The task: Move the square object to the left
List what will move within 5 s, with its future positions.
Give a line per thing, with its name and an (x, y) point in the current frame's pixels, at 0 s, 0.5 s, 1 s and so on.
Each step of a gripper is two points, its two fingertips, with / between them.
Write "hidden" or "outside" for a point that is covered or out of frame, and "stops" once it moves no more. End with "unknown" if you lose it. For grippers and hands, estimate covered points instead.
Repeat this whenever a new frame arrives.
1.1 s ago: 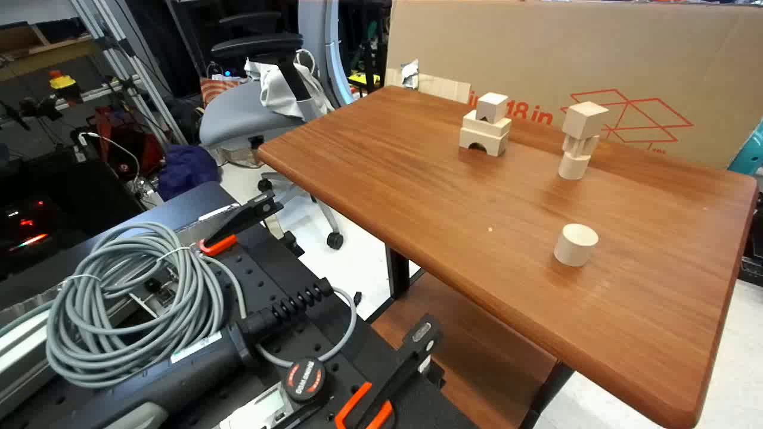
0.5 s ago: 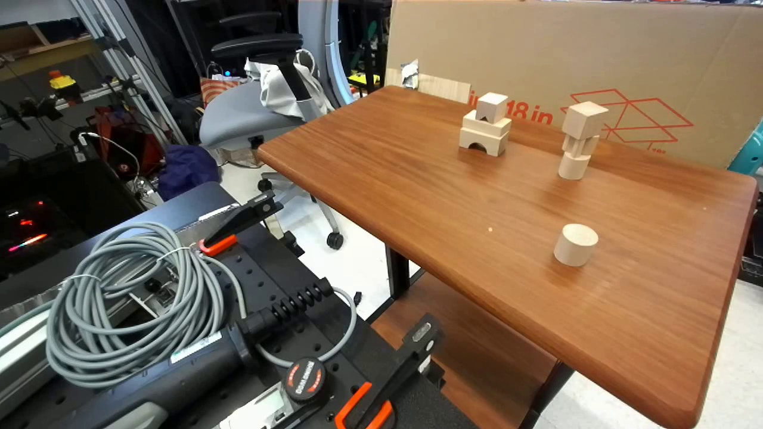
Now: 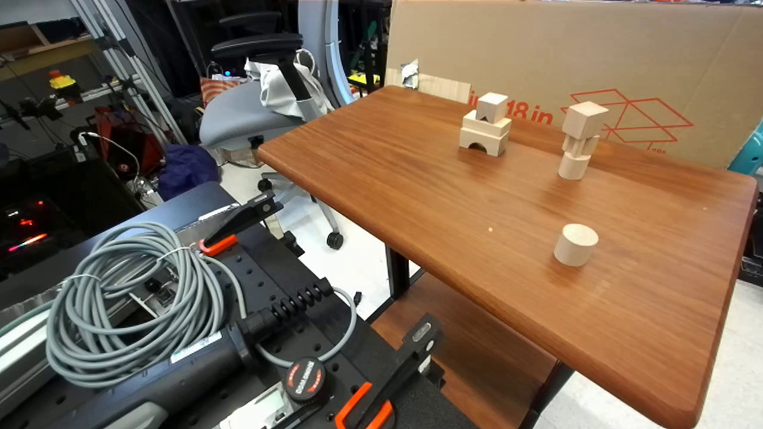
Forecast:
wooden cube block: (584, 120) (584, 120) (584, 120) (584, 120) (584, 120) (584, 120) (584, 120) (584, 120) (583, 120) (581, 113) (569, 86)
gripper: outside outside outside outside outside (654, 53)/(579, 21) (636, 100)/(571, 66) (623, 122)/(560, 91) (606, 126)/(558, 102) (593, 118)/(571, 107) (596, 74)/(574, 65)

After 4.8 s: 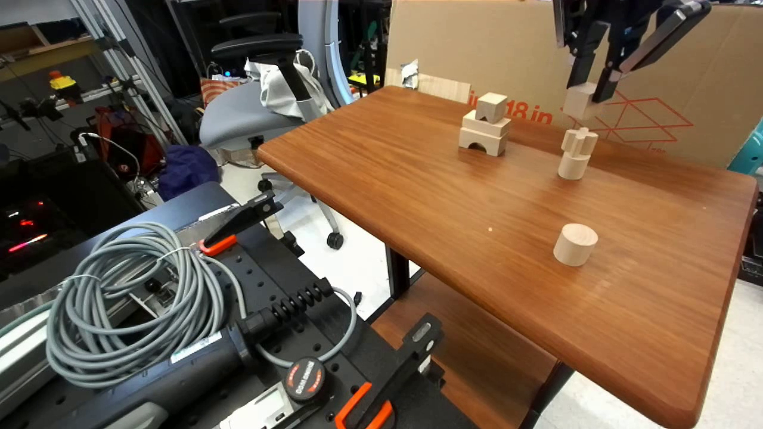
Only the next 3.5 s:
wooden cube block: (583, 101) (548, 63) (505, 58) (496, 62) (490, 83) (492, 86) stops
gripper: (598, 101)/(575, 91) (565, 59)/(545, 52) (516, 54)/(498, 48) (507, 59)/(488, 52) (500, 83)/(481, 75) (503, 85)/(483, 77) (516, 88)/(484, 75) (535, 62)/(477, 43)

